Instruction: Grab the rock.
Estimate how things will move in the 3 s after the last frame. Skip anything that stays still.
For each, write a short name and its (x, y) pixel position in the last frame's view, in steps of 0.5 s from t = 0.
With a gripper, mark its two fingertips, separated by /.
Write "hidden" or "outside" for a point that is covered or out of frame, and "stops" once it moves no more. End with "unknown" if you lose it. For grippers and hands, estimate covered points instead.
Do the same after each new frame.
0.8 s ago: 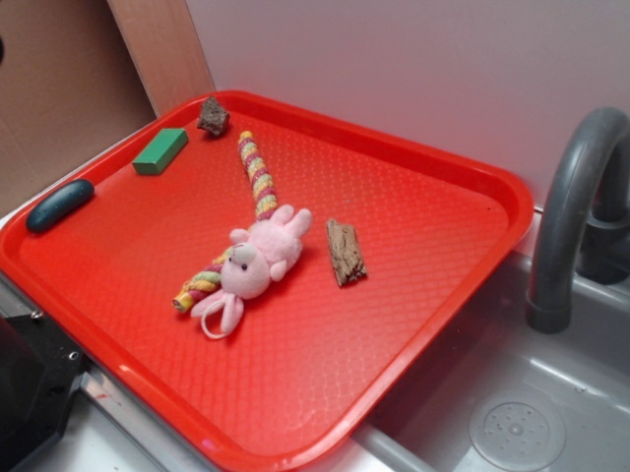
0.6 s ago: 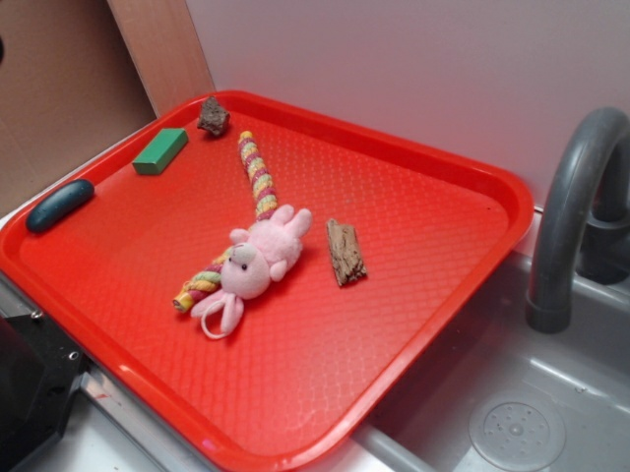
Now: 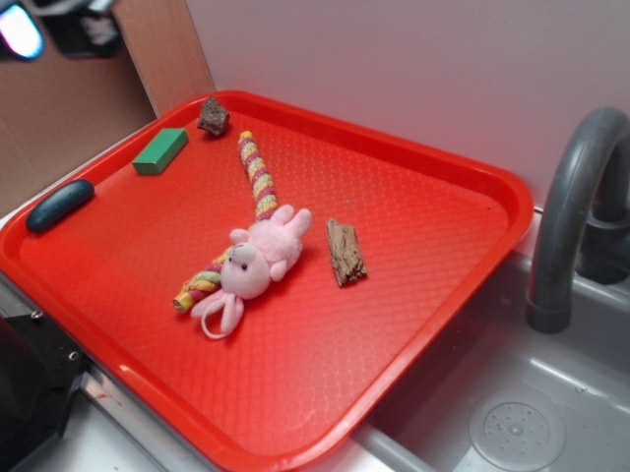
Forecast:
robot gripper: (30, 56)/(77, 56) (101, 98)/(162, 79) (138, 101)/(193, 87) (176, 104)/(224, 94) (187, 112)/(231, 106) (192, 122)/(232, 119) (195, 128)/(232, 127)

